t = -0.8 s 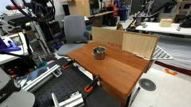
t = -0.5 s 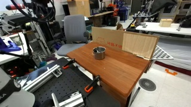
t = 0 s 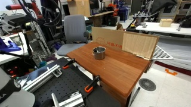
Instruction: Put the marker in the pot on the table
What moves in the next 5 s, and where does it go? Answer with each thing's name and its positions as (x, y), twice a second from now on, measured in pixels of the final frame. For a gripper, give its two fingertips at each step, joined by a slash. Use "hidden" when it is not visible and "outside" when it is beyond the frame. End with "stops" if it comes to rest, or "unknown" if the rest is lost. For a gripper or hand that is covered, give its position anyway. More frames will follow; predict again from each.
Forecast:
black and white marker: (98, 53) (98, 53) (98, 53) (98, 53) (98, 53) (98, 53) (98, 53) (98, 53) (98, 52) (98, 50) (93, 45)
gripper: (57, 33)/(49, 28) (73, 37)/(64, 34) (86, 42)/(77, 41) (97, 45)/(87, 43) (100, 48)/(90, 46) (101, 51)/(92, 49) (99, 52)/(93, 50) (97, 52)/(95, 51) (97, 52)/(95, 51) (97, 49)/(95, 48) (94, 43)/(92, 43)

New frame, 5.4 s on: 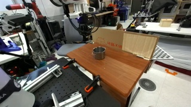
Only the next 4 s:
black and white marker: (90, 42) (89, 41) (91, 43) (91, 45) (92, 46) stops
gripper: (87, 41)/(85, 41) (87, 40)/(85, 40) (89, 43)/(88, 43) (89, 45)/(88, 45) (90, 47)/(89, 47) (91, 50)/(88, 49) (93, 50)/(87, 48) (93, 48)/(87, 46) (91, 39)/(85, 38)

